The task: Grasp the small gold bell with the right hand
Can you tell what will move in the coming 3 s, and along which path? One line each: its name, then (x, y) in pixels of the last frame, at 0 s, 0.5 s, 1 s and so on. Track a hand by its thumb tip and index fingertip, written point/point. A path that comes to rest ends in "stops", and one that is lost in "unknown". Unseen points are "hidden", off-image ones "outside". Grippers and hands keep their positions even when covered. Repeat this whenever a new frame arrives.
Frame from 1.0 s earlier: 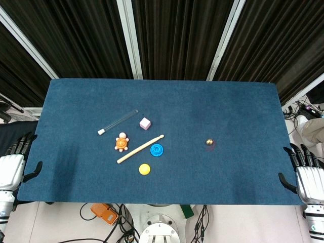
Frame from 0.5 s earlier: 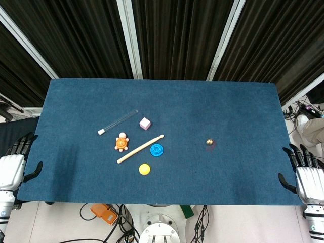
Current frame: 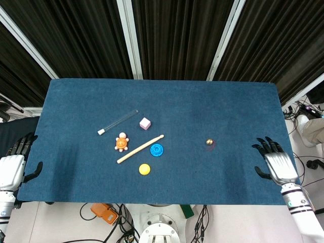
small gold bell: (210, 142) (210, 142) (210, 142) (210, 142) (210, 142) (210, 140) (204, 130)
right robot hand: (256, 167)/(253, 146) (225, 150)/(220, 135) (218, 144)/(214, 132) (211, 144)/(208, 134) (208, 145)/(205, 138) (210, 143)/(208, 137) (204, 133)/(202, 126)

